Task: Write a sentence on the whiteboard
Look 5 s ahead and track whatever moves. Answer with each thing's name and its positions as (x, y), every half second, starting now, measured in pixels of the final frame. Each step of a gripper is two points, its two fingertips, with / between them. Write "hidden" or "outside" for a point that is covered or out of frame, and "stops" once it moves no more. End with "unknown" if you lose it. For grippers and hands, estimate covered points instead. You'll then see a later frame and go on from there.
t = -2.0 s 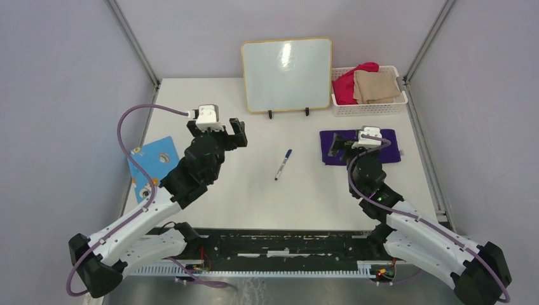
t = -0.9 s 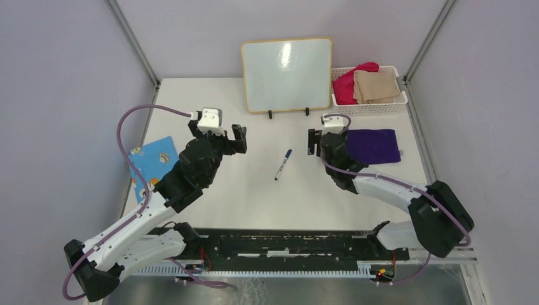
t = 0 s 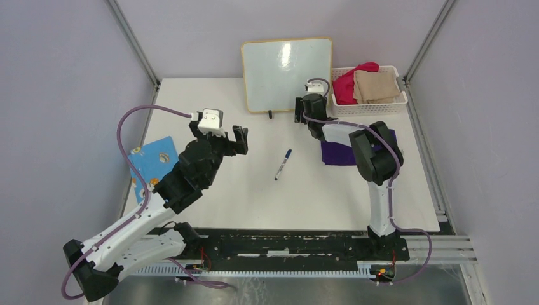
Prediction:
yellow-framed whiteboard: (287, 75) (287, 75) (286, 74) (288, 79) (290, 86) (285, 103) (282, 112) (283, 115) stops
robot's left gripper: (219, 125)/(246, 128) (220, 125)/(247, 129) (221, 125)/(248, 130) (221, 126)/(248, 130) (221, 126)/(248, 130) (223, 126)/(250, 131) (225, 128)/(252, 133) (258, 150)/(277, 160) (267, 167)/(284, 173) (273, 168)/(285, 172) (280, 173)/(282, 174)
robot's right gripper: (300, 112)/(316, 112) (301, 114)/(314, 114) (302, 110)/(311, 110) (305, 112)/(308, 111) (307, 124)/(309, 124) (304, 143)/(306, 143) (303, 152)/(306, 152) (304, 153)/(306, 153) stops

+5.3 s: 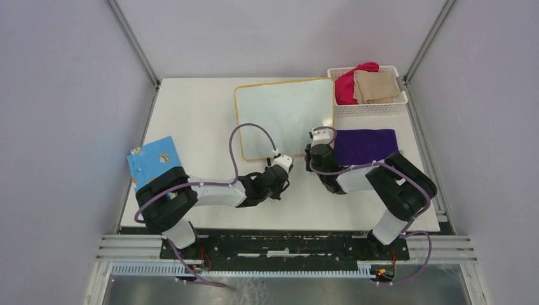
yellow-framed whiteboard: (286, 119) (286, 121) (286, 122) (284, 125) (279, 129) (275, 129) (277, 134) (281, 138) (283, 139) stops
white marker pen: hidden (280, 194) hidden (277, 205) stops
blue marker cap: hidden (287, 182) hidden (286, 193) stops
robot's left gripper: (279, 186)/(280, 186) (275, 209)/(276, 210) (266, 207)/(275, 212) (254, 184)/(278, 192) (223, 132)/(251, 133) (219, 128)/(246, 129) stops
robot's right gripper: (307, 157)/(309, 157) (307, 159)/(309, 159) (306, 161)/(308, 160) (306, 164)/(309, 164) (301, 168)/(304, 167) (297, 167)/(300, 167) (299, 173)/(302, 172) (302, 178)/(305, 178) (304, 179)/(307, 178) (307, 179)/(310, 179) (306, 181)/(318, 180)

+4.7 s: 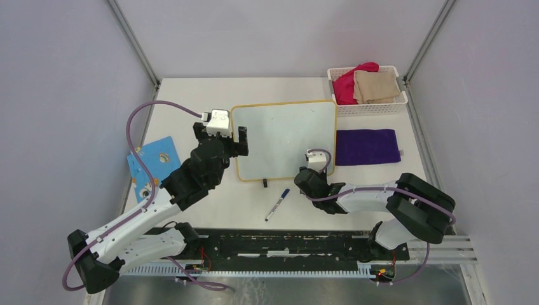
white marker pen: (277, 205) (277, 205) (277, 205) (277, 205) (277, 205) (278, 205) (280, 205) (283, 206) (286, 206) stops
robot's right gripper: (304, 180)/(315, 179) (308, 181)/(315, 180) (307, 184)/(319, 181) (286, 203)/(298, 196) (272, 203)/(290, 196) (275, 202)/(293, 197) (278, 201)/(292, 196) (282, 197)/(289, 195) (284, 196)/(287, 194) (280, 200)/(290, 194) (285, 204)/(290, 201)

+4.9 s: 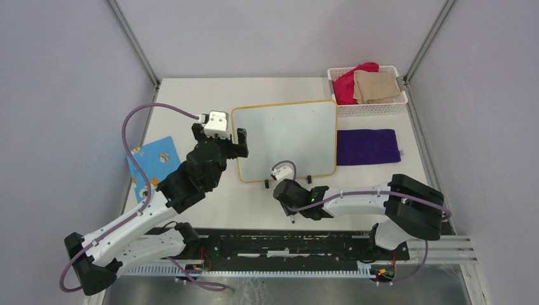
white marker pen: (287, 206) (293, 205) (297, 195) (292, 183) (289, 183) (285, 180) (283, 181) (282, 181) (281, 183) (278, 188) (277, 190)
blue marker cap: hidden hidden (288, 184) (285, 171) (283, 170) (280, 166) (279, 166) (278, 167) (277, 168) hidden hidden
robot's left gripper: (217, 129)/(244, 131) (218, 129)/(245, 132) (225, 131)/(252, 136) (261, 142)/(276, 158) (278, 153)/(288, 168) (283, 160)/(288, 168) (283, 163)/(284, 165) (282, 163)/(284, 166) (282, 164)/(283, 165) (277, 169)/(278, 171) (274, 172)/(275, 174)
robot's right gripper: (285, 204)/(291, 200) (286, 201)/(287, 201) (296, 194)/(297, 193) (291, 184)/(291, 183) (285, 183)/(286, 182) (284, 180)/(284, 179) (281, 179)/(282, 178) (280, 179)/(280, 178) (279, 179)/(280, 178) (271, 191)/(276, 173) (267, 188)/(267, 188)

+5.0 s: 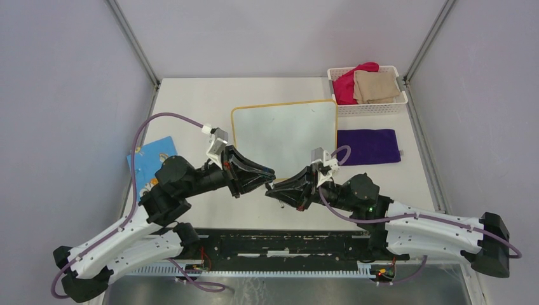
white marker pen: (277, 190) (279, 190) (285, 188) (301, 175) (304, 173) (304, 176) (305, 177) (305, 177) (306, 178) (298, 183) (287, 190)
robot's left gripper: (274, 171)/(275, 174) (275, 168)/(276, 169) (262, 149)/(263, 151) (224, 140)/(227, 140) (206, 148)/(209, 148) (213, 160)/(216, 160) (214, 165)/(216, 164) (213, 166)/(217, 165) (201, 161)/(216, 157) (214, 129)/(233, 132) (262, 158)/(267, 176)
robot's right gripper: (267, 188)/(267, 188) (270, 186)/(270, 186) (276, 187)/(276, 187) (299, 169)/(299, 169) (300, 171)/(300, 171) (299, 175)/(299, 175) (300, 176)/(300, 176) (301, 176)/(301, 176) (302, 176)/(302, 176) (298, 178)/(298, 178) (280, 191)/(280, 191)

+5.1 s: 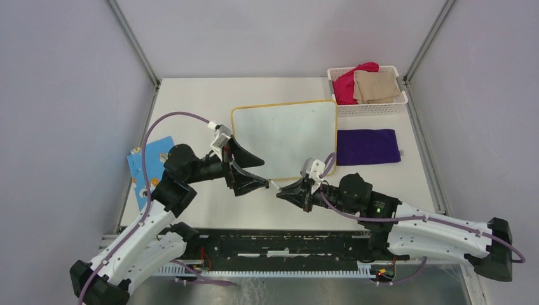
white marker pen: (284, 192) (280, 192) (280, 193) hidden (269, 136) (265, 135) (256, 132) stops
robot's left gripper: (264, 162)/(268, 181) (269, 172)/(270, 186) (273, 182)/(273, 187) (272, 179)/(272, 179) (251, 135)/(251, 135) (243, 131)/(243, 131) (235, 129)/(235, 129) stops
robot's right gripper: (277, 192)/(277, 192) (272, 192)/(272, 192) (271, 192)/(271, 192) (271, 197)/(276, 182) (287, 184)/(295, 165) (266, 167)/(271, 145) (252, 145)/(257, 128) (249, 140)/(250, 128) (246, 133)/(246, 129) stops

